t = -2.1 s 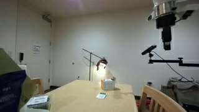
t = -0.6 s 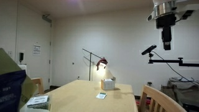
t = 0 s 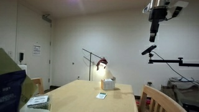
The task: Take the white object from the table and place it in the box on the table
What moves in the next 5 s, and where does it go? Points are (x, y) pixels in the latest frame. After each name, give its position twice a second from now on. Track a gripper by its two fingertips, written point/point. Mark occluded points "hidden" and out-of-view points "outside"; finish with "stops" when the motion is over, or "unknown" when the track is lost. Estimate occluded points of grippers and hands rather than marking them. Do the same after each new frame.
gripper: (152, 42)/(151, 41) (140, 38)/(138, 37) (134, 42)/(131, 41) (133, 42)/(128, 43) (124, 46)/(118, 47) (116, 51)/(110, 52) (116, 57)/(110, 59) (115, 57)/(108, 59) (105, 64)/(99, 67) (105, 76)/(100, 79) (106, 79)/(102, 84)

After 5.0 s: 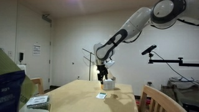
gripper: (106, 79)/(102, 84) (106, 80)/(102, 84) (101, 86)/(100, 91) (102, 87)/(100, 91) (104, 87)/(101, 91) (105, 89)/(102, 94) stops

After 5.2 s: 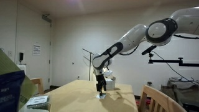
white tea packet: (101, 96) (101, 96) (101, 96) (101, 96) (101, 95) (101, 95) (101, 95) (100, 94) (95, 88) (93, 86) (93, 86)
gripper: (105, 91)/(102, 95) (105, 91)/(101, 96) (105, 89)/(101, 94) (105, 91)/(102, 94) (104, 92)/(102, 94) (104, 92)/(102, 94) (103, 93)/(102, 94) (101, 93)/(101, 93) (96, 87)/(96, 87) (94, 85)/(94, 85) (95, 85)/(95, 85)

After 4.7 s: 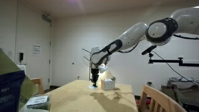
white tea packet: (93, 86) (93, 85) (95, 84) (95, 84) (97, 76) (108, 70) (116, 68) (120, 68) (120, 69) stops
gripper: (95, 85)/(95, 86) (95, 84)/(95, 84) (96, 83)/(96, 83) (97, 83)/(97, 83) (97, 74)/(97, 75) (110, 68)/(110, 68) (119, 64)/(119, 64) (122, 66)/(122, 66) (122, 65)/(122, 65) (124, 66)/(124, 66) (124, 67)/(124, 67)

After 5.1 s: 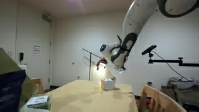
white tea packet: (121, 70) (119, 73) (119, 73) (118, 74) (117, 75) (115, 76) (116, 77) (118, 78) (120, 77) (121, 76) (121, 74)
gripper: (123, 67)/(123, 67) (121, 70)/(121, 70) (121, 71)/(121, 71) (122, 71)/(122, 71) (121, 71)/(121, 72) (118, 74)/(118, 75) (118, 75)/(118, 76) (122, 75)/(122, 75) (124, 74)/(124, 75) (124, 75)/(124, 75) (125, 73)/(125, 74)

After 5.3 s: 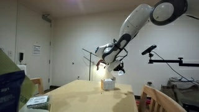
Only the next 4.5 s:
white tea packet: (121, 72) (121, 71) (121, 69) (121, 68) (119, 70) (118, 71) (114, 75) (113, 76) (115, 76) (116, 76)
gripper: (124, 71)/(124, 71) (123, 70)/(123, 70) (124, 68)/(124, 68) (124, 65)/(123, 65) (121, 67)/(121, 67) (120, 69)/(120, 69) (117, 73)/(117, 73) (116, 73)/(116, 74) (118, 74)/(117, 74) (120, 73)/(120, 73)

